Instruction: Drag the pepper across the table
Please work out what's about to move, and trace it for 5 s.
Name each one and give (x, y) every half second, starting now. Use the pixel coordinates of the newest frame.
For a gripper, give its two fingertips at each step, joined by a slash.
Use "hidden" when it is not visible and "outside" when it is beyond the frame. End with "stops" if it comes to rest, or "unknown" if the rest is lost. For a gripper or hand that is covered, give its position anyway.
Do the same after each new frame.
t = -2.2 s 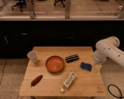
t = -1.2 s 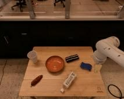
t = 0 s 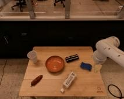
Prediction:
robot's right gripper: (96, 71)/(92, 57) (96, 71)/(92, 57) (96, 71)/(92, 57) (96, 71)/(92, 57) (96, 71)/(92, 57) (96, 71)/(92, 57) (96, 71)/(92, 57) (96, 71)/(92, 57) (89, 70)/(85, 57) (83, 70)/(78, 56) (79, 70)/(72, 56)

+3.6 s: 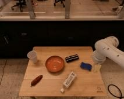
robot's right gripper: (95, 71)/(92, 57) (88, 70)/(83, 56) (82, 70)/(76, 56) (79, 70)/(71, 56) (73, 69)/(63, 57) (67, 69)/(57, 58) (63, 69)/(52, 59) (60, 69)/(49, 60) (57, 70)/(45, 63) (55, 71)/(43, 66) (54, 72)/(41, 68)

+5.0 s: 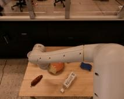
robot's right gripper: (54, 72)/(41, 68) (52, 73)/(39, 70) (50, 74)/(38, 71) (49, 75)/(37, 72) (49, 76)/(36, 73) (49, 76)/(37, 73) (48, 76)/(36, 73) (48, 76)/(36, 73) (46, 76)/(37, 74) (45, 76)/(38, 74) (43, 74)/(40, 73)

